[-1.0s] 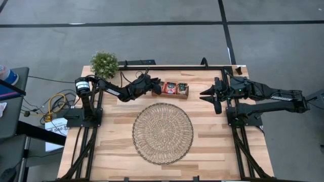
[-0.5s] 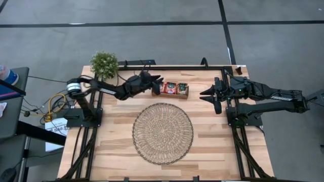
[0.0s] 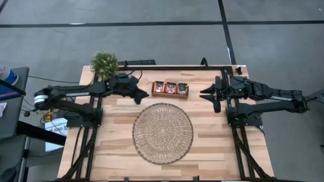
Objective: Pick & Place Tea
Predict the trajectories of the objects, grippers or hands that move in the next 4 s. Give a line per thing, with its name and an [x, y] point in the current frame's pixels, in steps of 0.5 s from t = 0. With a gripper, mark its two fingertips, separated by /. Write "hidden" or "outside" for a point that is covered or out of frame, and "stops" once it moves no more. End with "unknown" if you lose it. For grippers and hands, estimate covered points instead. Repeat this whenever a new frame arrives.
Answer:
robot's left gripper: [148, 92]/[150, 94] [129, 100]/[129, 104] [119, 105]/[118, 109] [123, 105]/[122, 109] [126, 101]/[126, 105] [126, 97]/[126, 101] stops
robot's right gripper: [200, 96]/[200, 93] [201, 99]/[201, 96] [208, 100]/[207, 97] [208, 104]/[207, 101] [203, 108]/[203, 105] stops

